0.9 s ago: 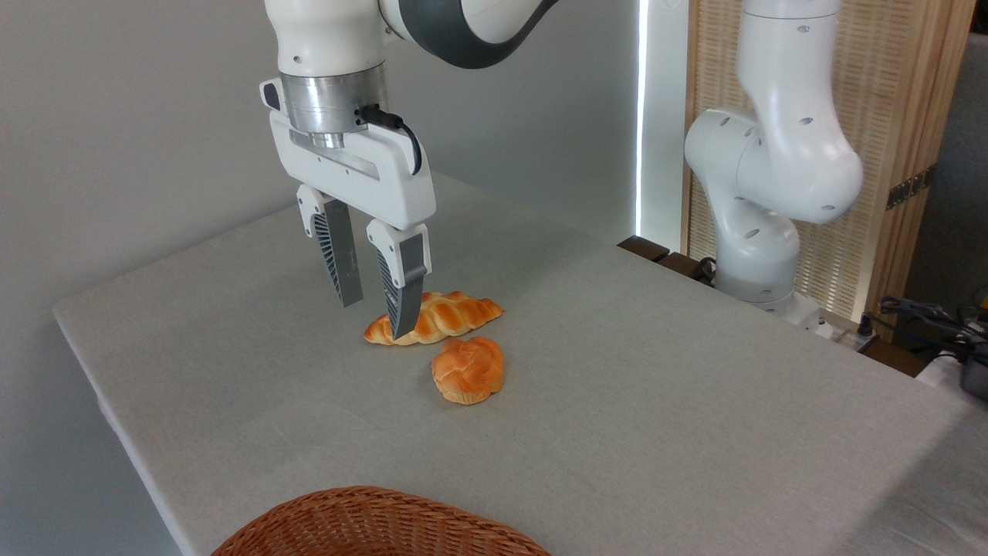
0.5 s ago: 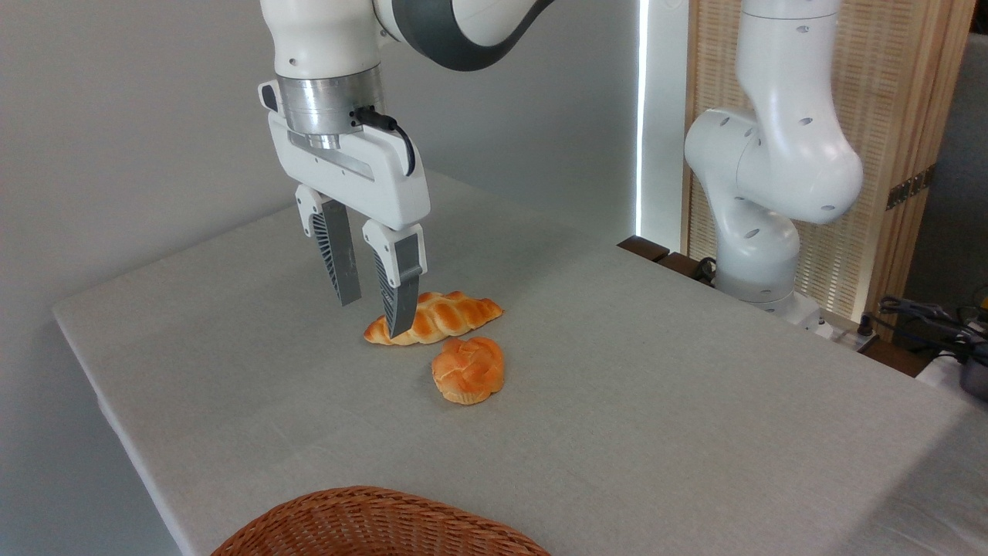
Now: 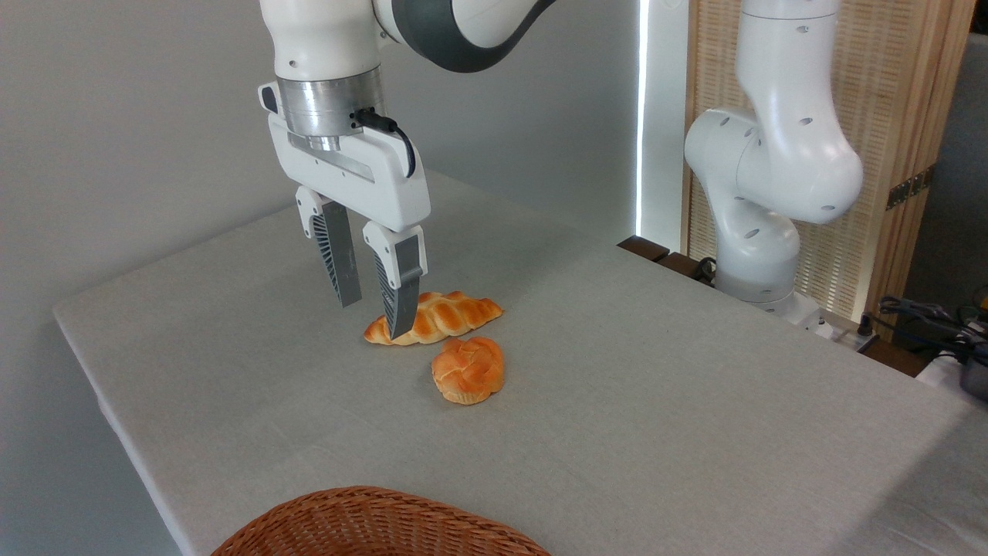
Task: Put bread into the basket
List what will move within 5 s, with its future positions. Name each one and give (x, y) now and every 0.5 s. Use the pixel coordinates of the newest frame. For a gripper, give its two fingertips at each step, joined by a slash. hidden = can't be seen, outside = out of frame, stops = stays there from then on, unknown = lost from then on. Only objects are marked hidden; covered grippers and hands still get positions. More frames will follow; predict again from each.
round orange bread roll: (468, 371) (468, 371) (468, 371) (468, 371) (468, 371) (468, 371) (468, 371) (467, 370) (465, 366) (465, 365) (431, 356)
robot gripper: (350, 303)/(400, 334) (350, 303)/(400, 335) (352, 304)/(401, 336) (353, 305)/(402, 337) (356, 307)/(405, 340) (369, 315)/(417, 347) (382, 322)/(429, 355) (433, 328)/(474, 362) (449, 344)/(479, 376) (454, 348)/(476, 373) (425, 342)/(442, 361)

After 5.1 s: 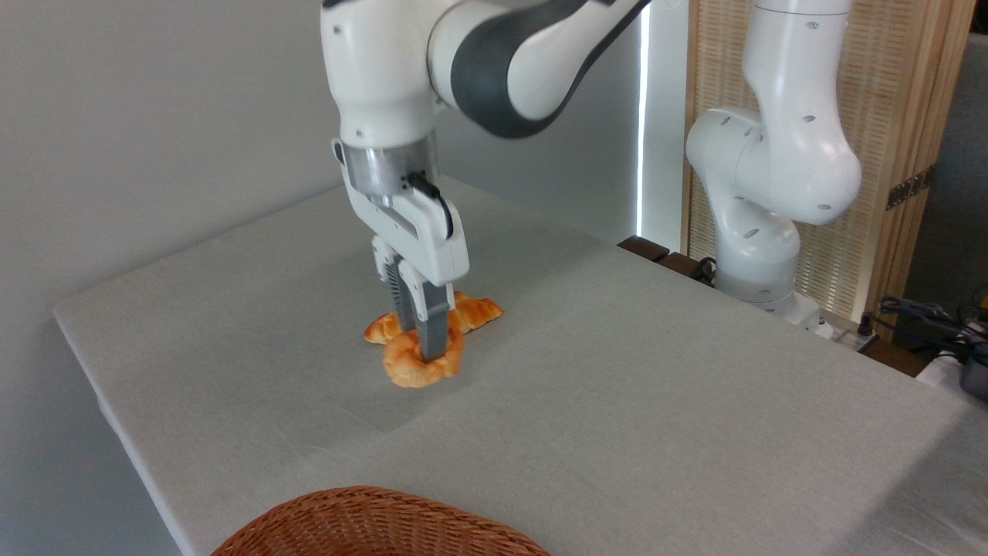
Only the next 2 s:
round orange bread roll: (423, 354) (355, 445) (366, 483) (377, 521) (386, 551)
robot gripper: (417, 340)/(434, 358) (349, 423)/(374, 443) (346, 381)/(381, 410) (343, 339)/(389, 377) (341, 306)/(395, 351)

